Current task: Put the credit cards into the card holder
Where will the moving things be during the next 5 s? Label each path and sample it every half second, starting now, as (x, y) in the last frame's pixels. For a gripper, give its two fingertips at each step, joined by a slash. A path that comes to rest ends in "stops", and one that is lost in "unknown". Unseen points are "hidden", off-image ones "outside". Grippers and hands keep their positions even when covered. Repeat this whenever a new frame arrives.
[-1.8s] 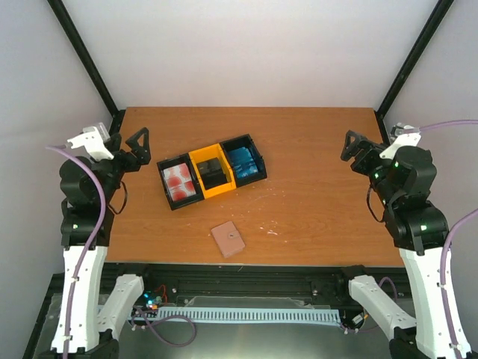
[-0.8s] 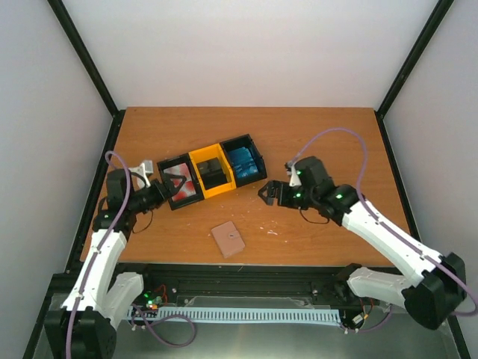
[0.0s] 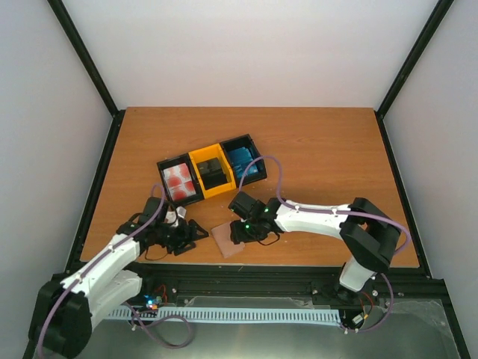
pink card holder: (228, 239) (228, 239) (229, 234) (229, 230) (229, 229) (232, 229) (235, 228) (237, 227) stops
robot's left gripper: (195, 244)/(208, 234) (204, 245)/(215, 237) (214, 230)/(220, 225) (215, 217)/(223, 213) (203, 236)/(217, 226) (213, 233)/(222, 225) (222, 227)/(229, 222) (224, 226)/(227, 223) stops
robot's right gripper: (232, 238)/(246, 236) (233, 239)/(240, 238) (236, 234)/(239, 234) (241, 224)/(244, 224) (232, 227)/(244, 229) (233, 226)/(246, 228) (235, 224)/(248, 222) (233, 225)/(246, 222) (239, 221)/(245, 220) (250, 215)/(258, 214) (238, 217)/(252, 214)

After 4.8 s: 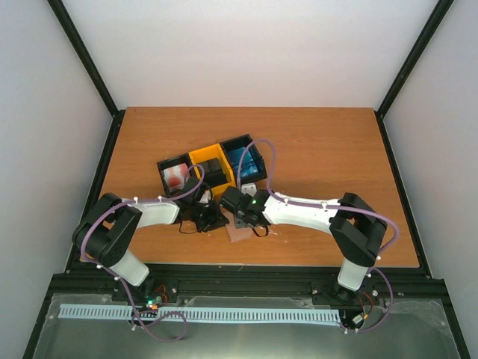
pink card holder: (238, 225) (239, 225) (239, 225) (240, 224) (245, 223) (250, 222) (258, 222) stops
robot's left gripper: (226, 224)/(228, 222) (226, 224)/(228, 222) (226, 224)/(228, 222) (221, 221)/(229, 215) (222, 208)/(237, 202) (226, 218)/(238, 212) (230, 218)/(241, 213) (234, 216)/(244, 212) (260, 210)/(265, 209) (266, 214)/(271, 213) (262, 216)/(269, 215)
robot's right gripper: (242, 217)/(255, 214) (242, 218)/(251, 216) (251, 218)/(257, 217) (252, 214)/(252, 214) (253, 208)/(254, 208) (259, 214)/(259, 214) (287, 220)/(288, 220) (286, 213)/(293, 213) (283, 204)/(287, 204) (275, 220)/(275, 220) (271, 222)/(274, 222)

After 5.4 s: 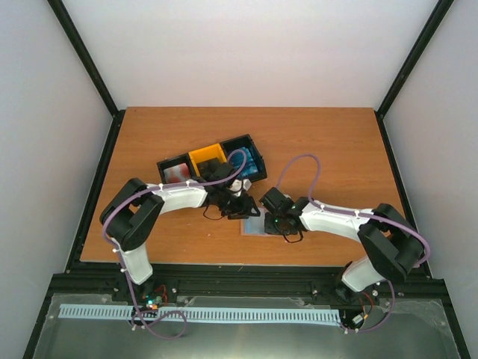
robot's left gripper: (249, 217)/(260, 215) (251, 220)/(261, 218) (256, 219)/(262, 218) (262, 219)/(268, 217) (269, 221)/(275, 219) (272, 218)/(281, 215) (272, 217)/(281, 214) (255, 195)/(268, 191) (219, 167)/(233, 163) (191, 172)/(205, 169) (180, 173)/(194, 171)
robot's right gripper: (272, 227)/(275, 227) (272, 227)/(275, 227) (271, 227)/(275, 227) (273, 217)/(278, 218) (284, 218)/(288, 219) (280, 220)/(283, 221) (276, 225)/(280, 225) (277, 221)/(284, 222) (269, 206)/(277, 207) (258, 208)/(260, 208) (258, 216)/(267, 215)

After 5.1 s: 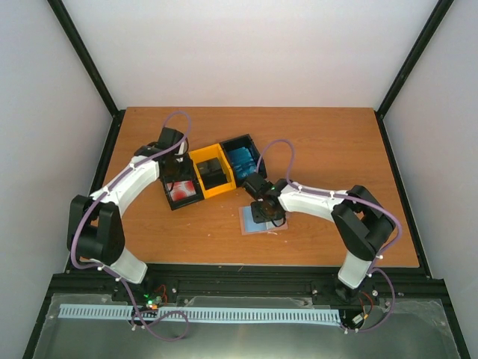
black and yellow three-bin card tray: (212, 171) (212, 171) (217, 171) (227, 169) (232, 168) stops
red and white credit card: (177, 176) hidden hidden hidden (202, 185) stops
robot's left gripper: (177, 176)/(192, 174) (176, 183)/(188, 183) (186, 187)/(197, 187) (206, 189)/(216, 190) (198, 175)/(210, 179) (194, 177)/(205, 182) (196, 179)/(206, 183) (195, 177)/(206, 182) (199, 180)/(208, 184) (202, 184)/(210, 188) (204, 186)/(212, 190)

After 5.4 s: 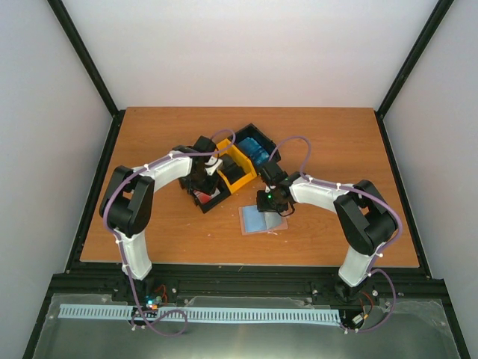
red and white credit card: (202, 186) (208, 192) (212, 195) (213, 196) (213, 196) (213, 192) (214, 186) (227, 173) (240, 159) (252, 173) (264, 205)
robot's left gripper: (206, 189)/(214, 192) (211, 194)/(218, 196) (219, 199)/(225, 199) (224, 205)/(230, 204) (224, 205)/(231, 205) (222, 203)/(222, 203) (217, 185)/(217, 185) (227, 156)/(227, 156) (236, 156)/(236, 156) (229, 168)/(236, 163) (238, 208)/(248, 207)
robot's right gripper: (258, 208)/(267, 208) (258, 207)/(267, 208) (257, 207)/(266, 207) (257, 207)/(266, 207) (256, 206)/(265, 207) (256, 206)/(265, 207) (256, 202)/(267, 203) (239, 170)/(251, 168) (241, 157)/(242, 157) (254, 169)/(254, 169) (265, 204)/(265, 204)

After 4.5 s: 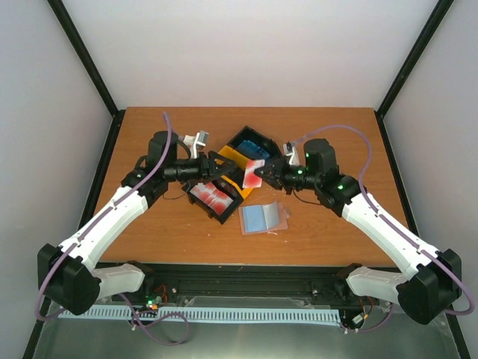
red and white credit card: (253, 174) (264, 207) (269, 215) (268, 214) (269, 214) (271, 216) (274, 221) (275, 222) (272, 221) (265, 221) (264, 222)
robot's left gripper: (228, 169)/(235, 164) (238, 209)/(248, 208) (239, 218)/(246, 218) (237, 216)/(243, 215) (239, 217)/(244, 217) (248, 218)/(250, 219) stops
robot's right gripper: (255, 171)/(255, 171) (265, 205)/(266, 205) (270, 212)/(270, 212) (267, 212)/(267, 212) (267, 213)/(267, 213) (270, 212)/(270, 212) (276, 221)/(276, 221) (275, 219)/(275, 219) (273, 219)/(273, 219) (265, 219)/(265, 219) (259, 217)/(266, 222)

